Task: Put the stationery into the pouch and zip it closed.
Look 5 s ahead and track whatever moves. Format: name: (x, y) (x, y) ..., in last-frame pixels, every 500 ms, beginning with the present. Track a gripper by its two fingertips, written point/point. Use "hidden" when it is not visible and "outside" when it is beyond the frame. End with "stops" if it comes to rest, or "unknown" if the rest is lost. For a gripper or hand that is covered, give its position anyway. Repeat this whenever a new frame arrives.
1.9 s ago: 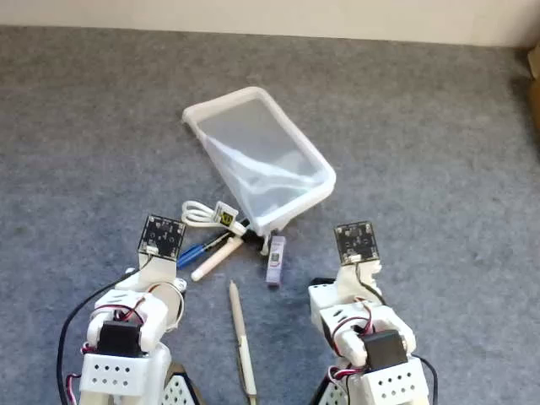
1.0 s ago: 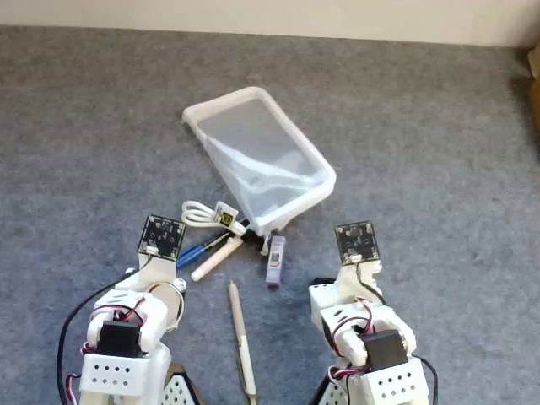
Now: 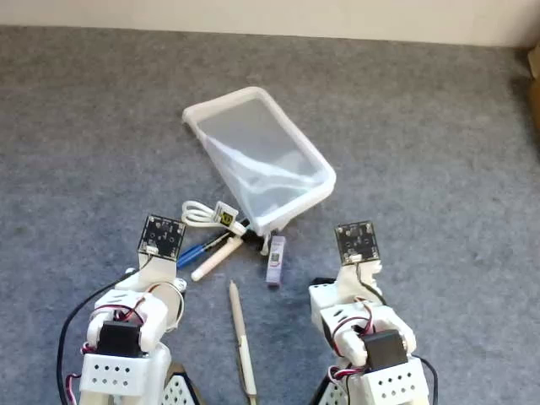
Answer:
right gripper: (324, 280)/(315, 282) (324, 280)/(315, 282) (324, 280)/(315, 282) (324, 280)/(315, 282) (324, 280)/(315, 282) (324, 280)/(315, 282) (324, 280)/(315, 282) (324, 280)/(315, 282) (326, 280)/(316, 281) (333, 277)/(324, 277) (340, 272)/(331, 272)

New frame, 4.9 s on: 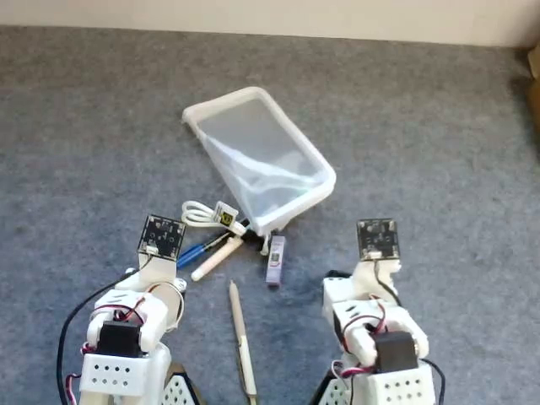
right gripper: (338, 273)/(329, 273) (346, 265)/(336, 264) (349, 260)/(340, 261) (336, 264)/(326, 267) (322, 268)/(313, 272) (316, 267)/(306, 272) (296, 256)/(287, 260) (278, 240)/(267, 244) (270, 233)/(252, 234) (265, 233)/(243, 223) (264, 236)/(239, 217)

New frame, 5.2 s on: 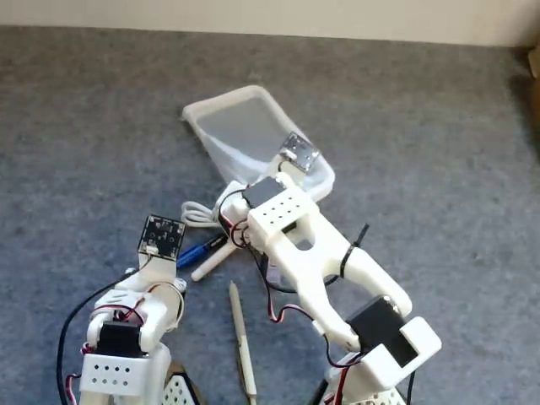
coiled white cable: (222, 224) (223, 229) (224, 235) (227, 241) (228, 244) (228, 244) (229, 239) (231, 243) (235, 261) (235, 261) (238, 267)
small lilac lead case: (276, 261) (279, 262) (281, 264) hidden (297, 269) stops
right gripper: (263, 236)/(238, 216) (268, 243)/(241, 225) (272, 250)/(243, 234) (283, 259)/(255, 251) (285, 250)/(256, 246) (283, 244)/(256, 237) (279, 236)/(257, 229) (277, 236)/(262, 231) (283, 241)/(272, 239) stops

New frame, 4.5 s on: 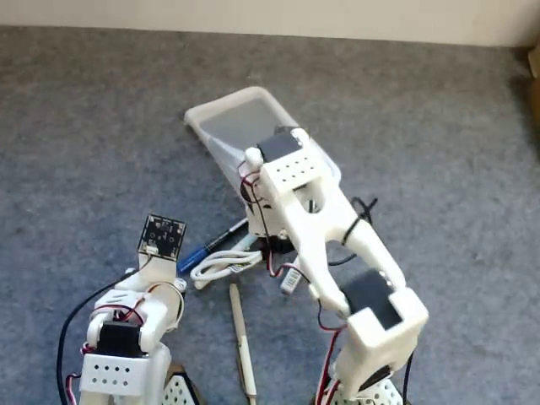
translucent white zip pouch: (262, 155) (262, 156) (262, 157) (261, 159) (260, 164) (257, 169) (254, 162) (251, 154) stops
coiled white cable: (235, 261) (238, 267) (242, 274) (259, 284) (285, 296) (278, 302) (273, 294) (270, 284) (270, 284) (270, 284) (268, 280)
right gripper: (285, 241)/(275, 240) (283, 243)/(273, 241) (282, 244)/(272, 242) (282, 247)/(271, 246) (283, 251)/(272, 253) (282, 251)/(270, 254) (275, 239)/(263, 243) (268, 228)/(255, 233) (270, 232)/(252, 239) (270, 233)/(252, 241) (266, 230)/(252, 236)

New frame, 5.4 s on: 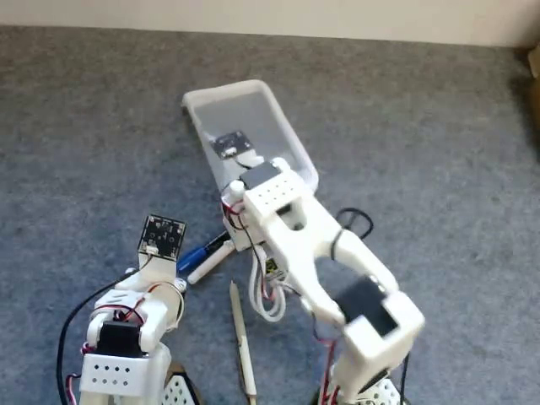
translucent white zip pouch: (250, 152) (249, 153) (247, 155) (246, 159) (246, 162) (246, 161) (245, 166) (243, 166) (241, 165) (228, 170) (208, 171)
coiled white cable: (266, 276) (271, 270) (273, 262) (272, 266) (272, 268) (270, 266) (269, 264) (268, 269) (267, 275) (280, 277) (300, 265)
left gripper: (164, 258)/(172, 260) (164, 258)/(172, 260) (164, 258)/(172, 260) (164, 258)/(172, 260) (163, 254)/(172, 256) (156, 240)/(192, 242) (169, 230)/(218, 233) (174, 222)/(219, 227) (174, 215)/(212, 220) (166, 213)/(181, 216) (143, 212)/(152, 214)
right gripper: (262, 226)/(252, 231) (259, 215)/(249, 220) (253, 204)/(244, 209) (253, 211)/(243, 216) (252, 214)/(243, 219) (253, 212)/(244, 217) (255, 211)/(246, 216) (254, 215)/(244, 220) (251, 221)/(242, 226) (263, 221)/(253, 226) (289, 210)/(279, 214)

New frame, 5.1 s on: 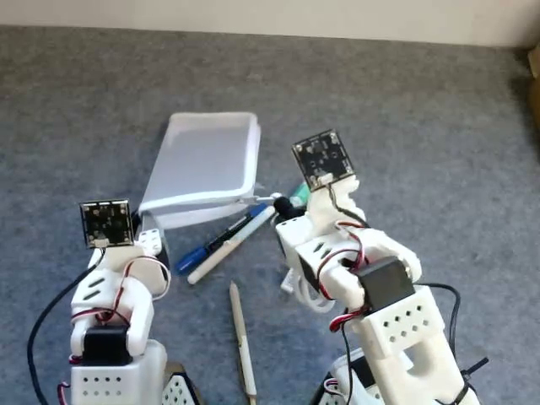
translucent white zip pouch: (203, 170) (192, 178) (190, 178) (190, 178) (190, 178) (190, 178) (181, 183) (172, 187) (167, 189) (168, 186) (169, 183)
coiled white cable: (304, 262) (285, 272) (283, 270) (283, 269) (283, 269) (283, 269) (280, 266) (277, 263) (274, 263) (271, 262) (271, 257)
left gripper: (138, 212)/(147, 213) (130, 219)/(139, 220) (130, 219)/(139, 220) (130, 219)/(139, 220) (130, 219)/(139, 220) (130, 219)/(139, 220) (122, 222)/(131, 223) (115, 226)/(124, 226) (110, 224)/(119, 224) (110, 216)/(118, 216) (110, 212)/(118, 212)
right gripper: (294, 208)/(285, 211) (301, 252)/(292, 256) (293, 308)/(285, 316) (291, 337)/(287, 348) (295, 315)/(289, 324) (299, 293)/(291, 300) (304, 287)/(295, 293) (308, 281)/(300, 286) (302, 290)/(294, 296) (285, 329)/(279, 339) (280, 360)/(276, 370)

